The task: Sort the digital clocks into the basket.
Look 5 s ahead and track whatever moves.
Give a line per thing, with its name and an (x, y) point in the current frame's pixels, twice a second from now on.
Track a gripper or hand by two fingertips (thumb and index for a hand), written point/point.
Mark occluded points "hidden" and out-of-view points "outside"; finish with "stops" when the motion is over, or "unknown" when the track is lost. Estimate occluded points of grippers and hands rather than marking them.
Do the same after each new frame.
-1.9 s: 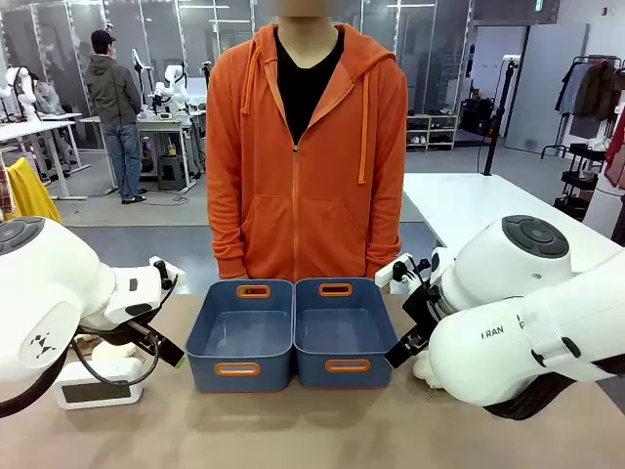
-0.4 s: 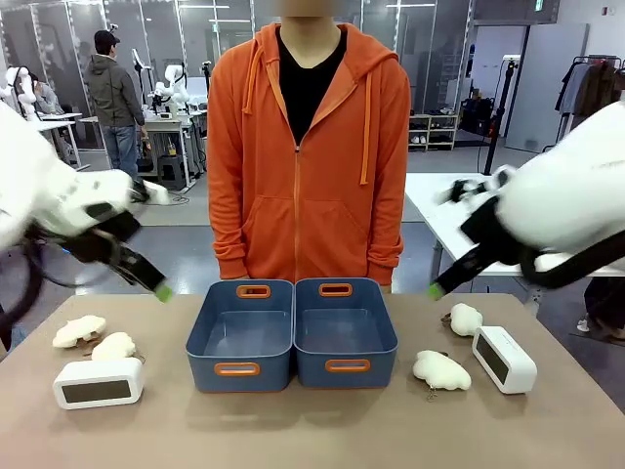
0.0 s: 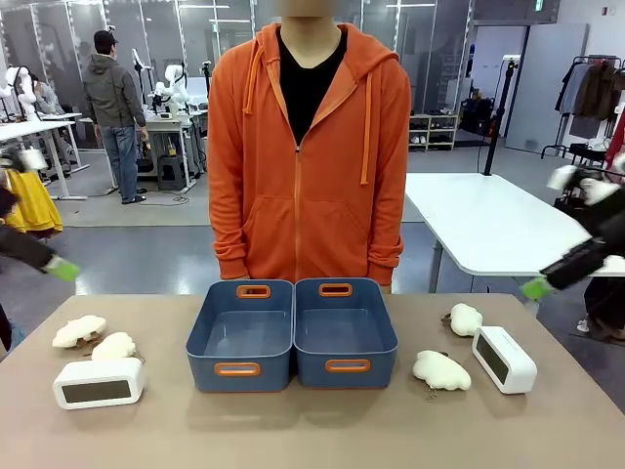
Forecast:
white plush sheep: (113, 349) (113, 349) (113, 349) (129, 344) (145, 340) (168, 285) (258, 303) (343, 334) stops
hand on the left: (247, 298)/(241, 310) (247, 297)/(241, 309) (241, 275)/(232, 284) (207, 299)/(196, 310) (174, 323)/(159, 336) (182, 276)/(168, 285) (271, 299)/(255, 308) (345, 330)/(328, 340) (285, 305)/(275, 316) outside outside
hand on the right: (374, 300)/(380, 312) (374, 300)/(380, 312) (373, 299)/(379, 311) (370, 295)/(376, 306) (368, 290)/(374, 302) (377, 294)/(382, 305) (387, 292)/(392, 299) (392, 287)/(398, 292) (379, 282)/(385, 290) (372, 281)/(378, 290) (378, 284)/(386, 292)
robot's left gripper: (75, 277)/(56, 270) (2, 272)/outside stops
robot's right gripper: (544, 278)/(530, 293) (593, 287)/(590, 297) (592, 290)/(587, 298) (594, 291)/(590, 299) (594, 292)/(590, 300) (593, 291)/(588, 300) (572, 286)/(543, 282) (536, 311)/(496, 304) (533, 342)/(491, 339) (526, 363)/(488, 364) (518, 375)/(491, 375)

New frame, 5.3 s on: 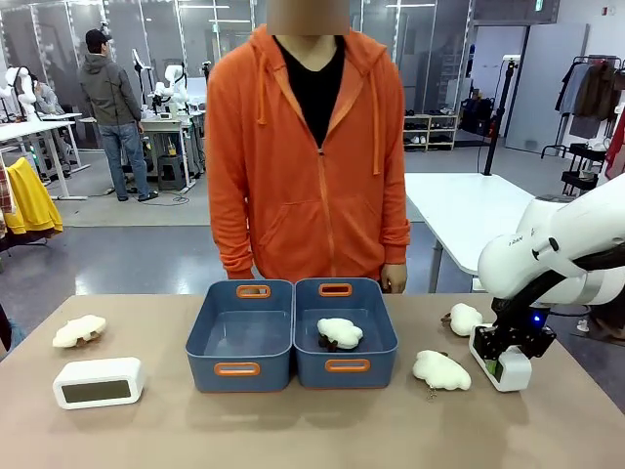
white digital clock: (500, 357) (411, 332) (321, 308) (246, 293) (239, 306) (249, 329) (255, 343) stops
white plush sheep: (464, 320) (464, 320) (464, 320) (464, 321) (444, 309) (386, 298) (357, 306) (358, 316) stops
hand on the right: (384, 286)/(393, 292) (404, 292)/(420, 298) (424, 297)/(448, 305) (442, 307)/(467, 316) (428, 301)/(446, 311) (377, 290)/(395, 303) (361, 288)/(375, 298) (371, 284)/(381, 292) outside outside (384, 282)/(388, 288)
robot's right gripper: (516, 372)/(493, 372) (474, 297)/(454, 301) (343, 272)/(327, 281) (261, 301)/(244, 314) (256, 314)/(239, 329) (265, 303)/(235, 327) (266, 303)/(236, 328) (266, 303)/(236, 328) (266, 303)/(236, 328) (253, 260)/(216, 278) (414, 272)/(379, 275)

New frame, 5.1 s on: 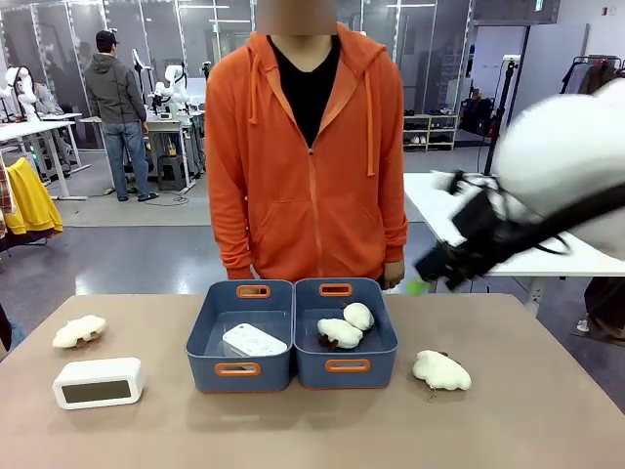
white plush sheep: (79, 331) (79, 331) (79, 331) (79, 331) (80, 333) (98, 308) (265, 273) (330, 305) (346, 320) (346, 315) (346, 315)
hand on the left: (256, 296)/(250, 308) (236, 285)/(232, 293) (206, 276)/(206, 283) (134, 302)/(94, 317) (104, 345)/(61, 357) (106, 315)/(89, 335) (282, 279)/(267, 297) (354, 315)/(337, 325) (357, 298)/(347, 308) (304, 270)/(298, 282) (271, 285)/(265, 297)
hand on the right: (384, 282)/(388, 288) (384, 289)/(389, 296) (384, 294)/(390, 303) outside outside outside (376, 290)/(382, 298) (390, 289)/(396, 294) (394, 288)/(400, 293) (379, 287)/(386, 293) (374, 284)/(381, 293)
robot's left gripper: outside outside outside outside outside outside outside (19, 398)/(44, 355) (74, 382)/(91, 346) (100, 380)/(113, 348) (96, 391)/(107, 360)
robot's right gripper: (442, 286)/(406, 287) (549, 301)/(506, 296) (553, 298)/(510, 291) stops

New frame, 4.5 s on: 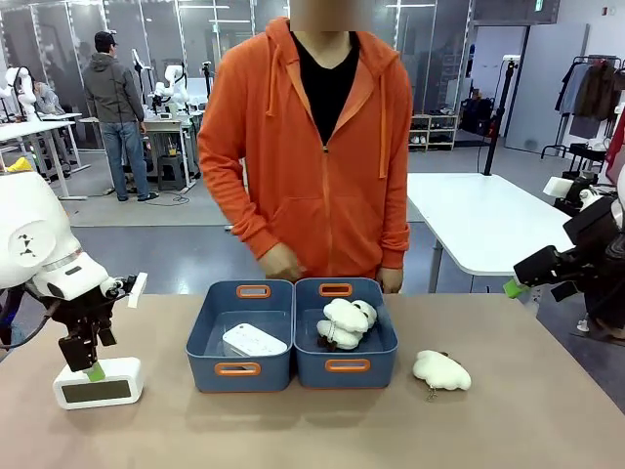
white digital clock: (99, 383) (99, 383) (100, 381) (103, 371) (98, 281) (167, 258) (213, 297) (228, 315) stops
white plush sheep: (441, 370) (441, 370) (441, 370) (441, 370) (441, 370) (441, 370) (440, 371) (429, 335) (370, 286) (343, 312) (344, 303)
hand on the left: (304, 270)/(298, 282) (271, 285)/(265, 297) (252, 294)/(245, 306) (275, 286)/(269, 298) (284, 284)/(277, 294) (289, 279)/(282, 287) (288, 274)/(280, 282) (279, 277)/(272, 285) (270, 280)/(263, 289) (277, 278)/(270, 286) (280, 286)/(274, 296)
hand on the right: (379, 287)/(386, 293) (374, 284)/(381, 293) (372, 283)/(379, 293) (378, 286)/(384, 293) (402, 290)/(412, 295) (429, 323)/(448, 339) (423, 350)/(443, 373) (416, 318)/(436, 348) (362, 283)/(380, 298) (331, 296)/(336, 313) (347, 242)/(368, 255)
robot's left gripper: (100, 380)/(113, 348) (96, 391)/(107, 360) (93, 396)/(97, 386) (95, 398)/(100, 381) (100, 305)/(105, 294) (164, 274)/(157, 267) (226, 315)/(211, 308) (237, 319)/(214, 312) (236, 309)/(207, 302) (206, 296)/(184, 301) (48, 288)/(66, 287)

